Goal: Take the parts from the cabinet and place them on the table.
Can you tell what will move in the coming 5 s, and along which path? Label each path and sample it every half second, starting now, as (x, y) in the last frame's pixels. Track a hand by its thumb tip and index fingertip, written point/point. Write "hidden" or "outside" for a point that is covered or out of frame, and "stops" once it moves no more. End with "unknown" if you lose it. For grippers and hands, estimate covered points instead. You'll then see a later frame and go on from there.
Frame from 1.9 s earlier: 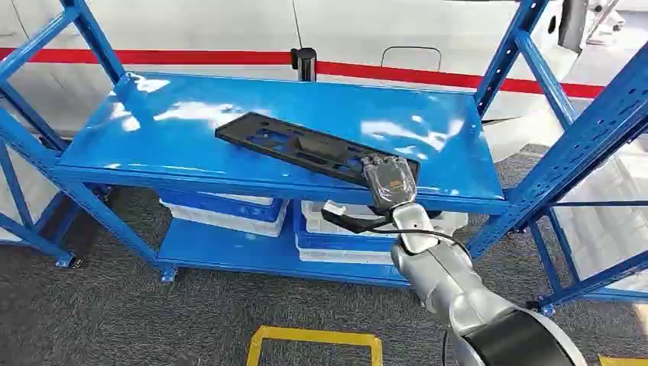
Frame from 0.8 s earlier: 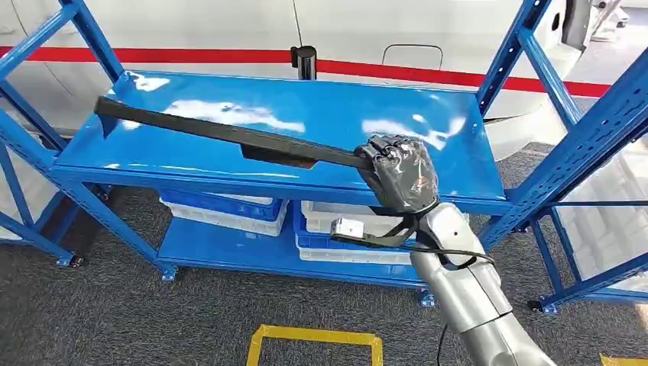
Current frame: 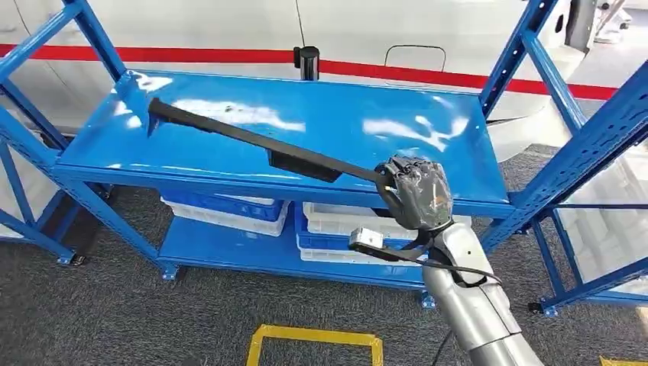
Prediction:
black plastic trim panel: (288, 155) (293, 157) (294, 158) (294, 156) (298, 154) (301, 151) (308, 147) (319, 141) (332, 140) (348, 146) (364, 153)
gray five-fingered robot hand: (381, 183)/(377, 169) (385, 186)/(381, 171) (386, 186)/(382, 172) (385, 184)/(381, 170) (389, 183)/(386, 169) (393, 181)/(389, 167) (398, 180)/(395, 166) (406, 179)/(404, 165) (416, 181)/(415, 168) (430, 188)/(430, 175) (444, 195)/(444, 183)

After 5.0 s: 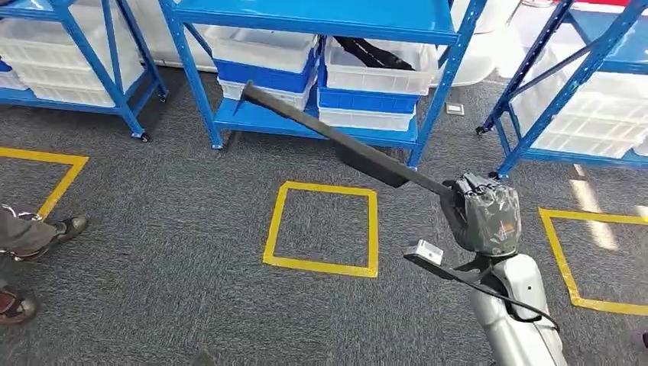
black plastic trim panel: (364, 153) (372, 151) (377, 148) (376, 152) (368, 158) (331, 164) (313, 170) (312, 174) stops
gray five-fingered robot hand: (444, 195)/(444, 183) (450, 197)/(450, 185) (455, 196)/(456, 183) (455, 194)/(455, 181) (448, 200)/(447, 187) (420, 197)/(417, 184) (406, 197)/(402, 184) (404, 201)/(400, 188) stops
human hand with black wristband: outside outside outside (10, 74)/(17, 79) (51, 45)/(59, 51) (103, 36)/(111, 43) (165, 25)/(172, 32) (221, 16)/(227, 22) (282, 13)/(287, 20) (358, 16)/(361, 24) (424, 25)/(427, 33)

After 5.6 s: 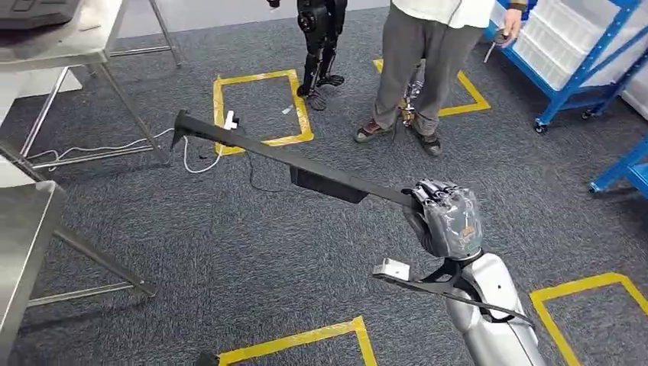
black plastic trim panel: (311, 173) (312, 174) (314, 178) (317, 176) (311, 168) (301, 162) (324, 146) (362, 127) (360, 128) (342, 126) (338, 114)
gray five-fingered robot hand: (407, 204)/(403, 191) (408, 204)/(405, 191) (408, 207)/(405, 195) (410, 206)/(407, 193) (405, 200)/(401, 187) (398, 189)/(394, 176) (407, 175)/(406, 162) (428, 156)/(427, 141) (422, 153)/(419, 136) (404, 141)/(400, 124) (400, 123)/(395, 105)
human hand with black wristband: (504, 35)/(506, 44) (596, 62)/(596, 71) outside outside outside outside outside outside outside outside outside

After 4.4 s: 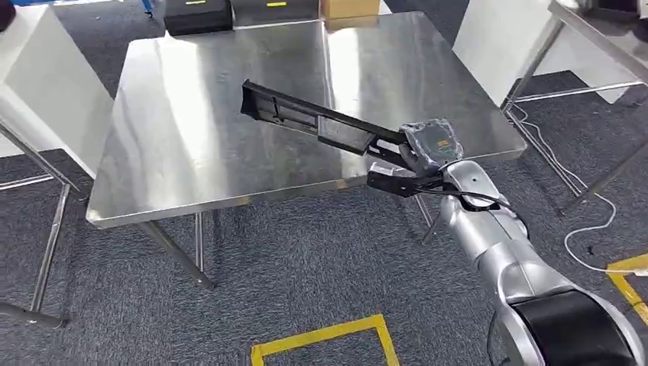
black plastic trim panel: (343, 129) (339, 111) (336, 127) (368, 126) (459, 100) (496, 121) (482, 153) (479, 162) stops
gray five-fingered robot hand: (404, 147)/(401, 129) (402, 120)/(397, 103) (394, 132)/(389, 115) (424, 137)/(419, 119) (513, 121)/(514, 102) (564, 131)/(568, 99) (578, 141)/(587, 91) (595, 146)/(610, 93) outside outside outside

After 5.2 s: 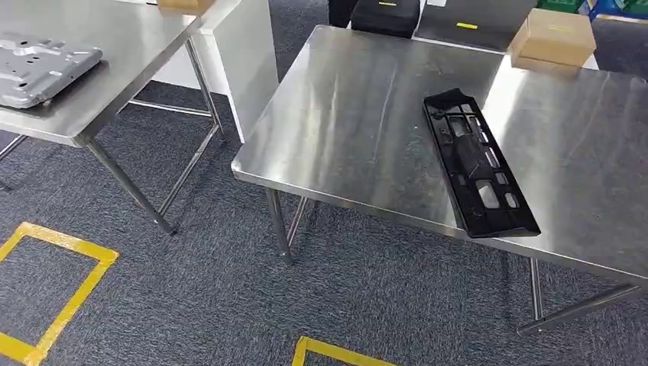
black plastic trim panel: (478, 164) (479, 165) (481, 166) (450, 147) (321, 86) (79, 42) hidden hidden hidden hidden hidden
human hand on the right: outside outside (404, 62)/(421, 63) (391, 86)/(399, 87) (313, 27)/(320, 36) outside outside outside outside outside outside
human hand on the left: outside outside (282, 3)/(280, 11) (245, 28)/(243, 35) (183, 44)/(181, 53) (53, 73)/(45, 81) outside outside outside outside outside

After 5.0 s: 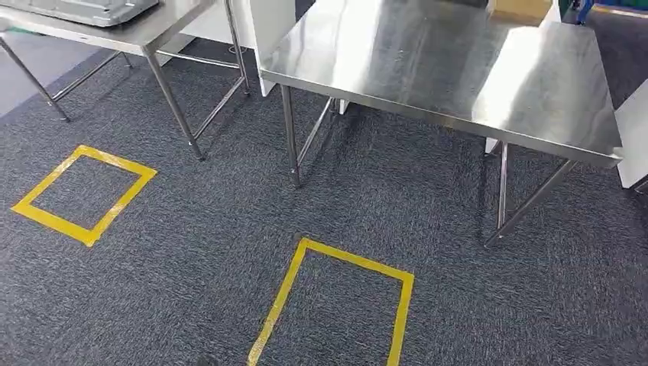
human hand on the right: outside outside outside outside outside outside outside (106, 119)/(103, 132) outside outside (430, 10)/(434, 16)
human hand on the left: outside outside outside outside outside outside outside (103, 188)/(109, 199) (289, 75)/(289, 85) (337, 88)/(333, 97) (387, 81)/(383, 90)

